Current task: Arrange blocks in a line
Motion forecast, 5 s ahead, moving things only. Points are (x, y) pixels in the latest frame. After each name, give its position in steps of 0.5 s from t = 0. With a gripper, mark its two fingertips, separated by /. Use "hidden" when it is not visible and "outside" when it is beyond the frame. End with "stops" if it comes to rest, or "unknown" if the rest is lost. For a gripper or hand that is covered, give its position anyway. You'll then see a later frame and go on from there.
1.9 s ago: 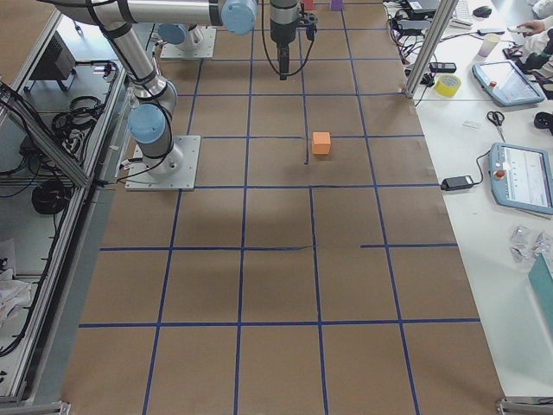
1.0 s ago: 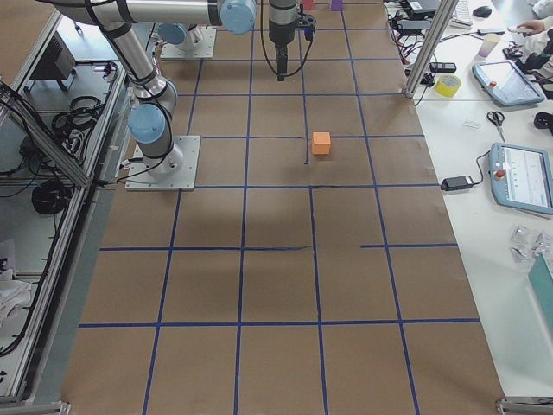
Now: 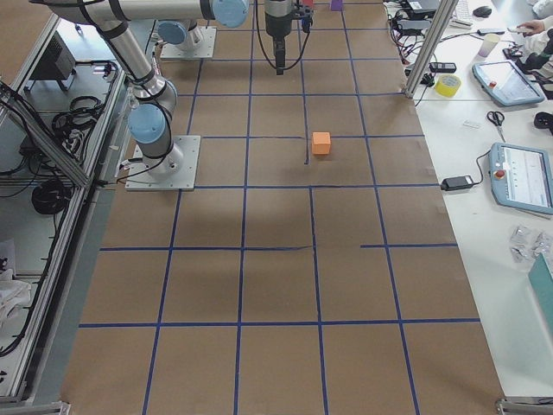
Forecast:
orange block: (321, 144) (321, 144) (321, 144) (321, 144) (321, 144) (323, 137) (326, 129) (326, 100) (326, 79) (326, 82) (325, 84)
robot's right gripper: (279, 57)/(280, 74) (283, 65)/(284, 83) (309, 90)/(310, 107) (322, 118)/(322, 135) (323, 133)/(323, 150) (324, 138)/(324, 155) (330, 130)/(330, 141) (333, 92)/(332, 102) (330, 77)/(330, 86) stops

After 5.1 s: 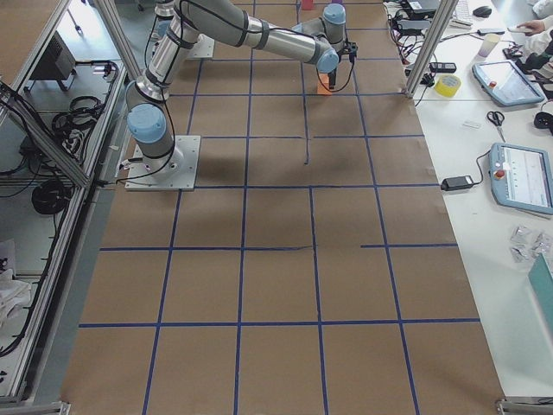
orange block: (325, 85) (325, 85) (325, 85) (325, 85) (325, 85) (325, 85) (325, 84) (326, 82) (326, 67) (326, 41) (325, 15)
robot's left gripper: outside outside/(312, 1) (324, 14)/(325, 25) (332, 36)/(334, 48) (334, 57)/(336, 69) (332, 69)/(332, 82) (329, 75)/(330, 89) (330, 79)/(330, 87) (336, 66)/(337, 73) (341, 34)/(342, 41) (330, 9)/(330, 14)
robot's right gripper: (331, 75)/(331, 89) (328, 63)/(327, 78) (324, 54)/(325, 69) (316, 60)/(321, 76) (309, 58)/(315, 75) (306, 56)/(312, 73) (294, 53)/(299, 71) (289, 48)/(294, 66) (289, 45)/(292, 63) (284, 47)/(288, 64) (282, 48)/(285, 65)

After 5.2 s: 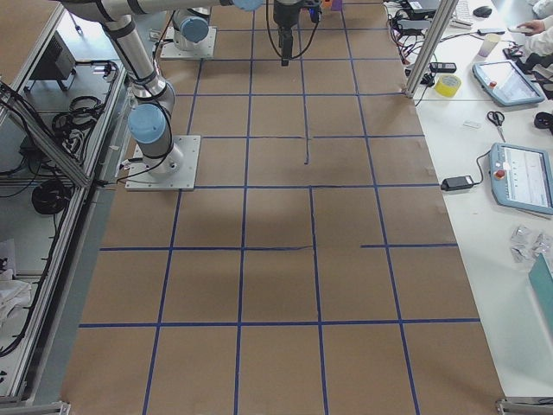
robot's left gripper: outside/(328, 4) outside outside (324, 0)/(324, 5) (323, 2)/(323, 6) (322, 3)/(322, 8) (322, 3)/(322, 8) outside/(322, 7) outside outside outside

